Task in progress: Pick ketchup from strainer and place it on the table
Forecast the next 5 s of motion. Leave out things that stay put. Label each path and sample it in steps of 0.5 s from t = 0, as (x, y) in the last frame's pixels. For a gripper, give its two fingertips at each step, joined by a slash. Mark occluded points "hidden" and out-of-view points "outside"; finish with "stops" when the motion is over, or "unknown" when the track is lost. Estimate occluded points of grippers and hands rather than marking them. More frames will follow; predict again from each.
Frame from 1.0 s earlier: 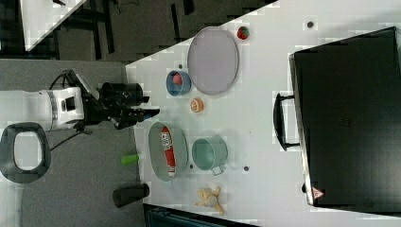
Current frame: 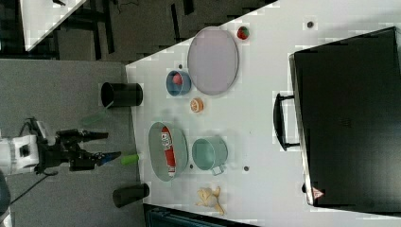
red ketchup bottle: (168, 150) (168, 150) (168, 150) (168, 150) (168, 150) (162, 149) (154, 146) (146, 144) (129, 134) (135, 115) (190, 83)
black robot gripper: (108, 135)/(121, 154) (120, 144)/(131, 155) (133, 152)/(141, 157) (145, 160)/(151, 158) (162, 156)/(168, 155) (162, 154)/(169, 153) (155, 153)/(161, 151) (147, 151)/(154, 150) (131, 142)/(137, 140) (137, 123)/(144, 122) (193, 94)/(200, 94)

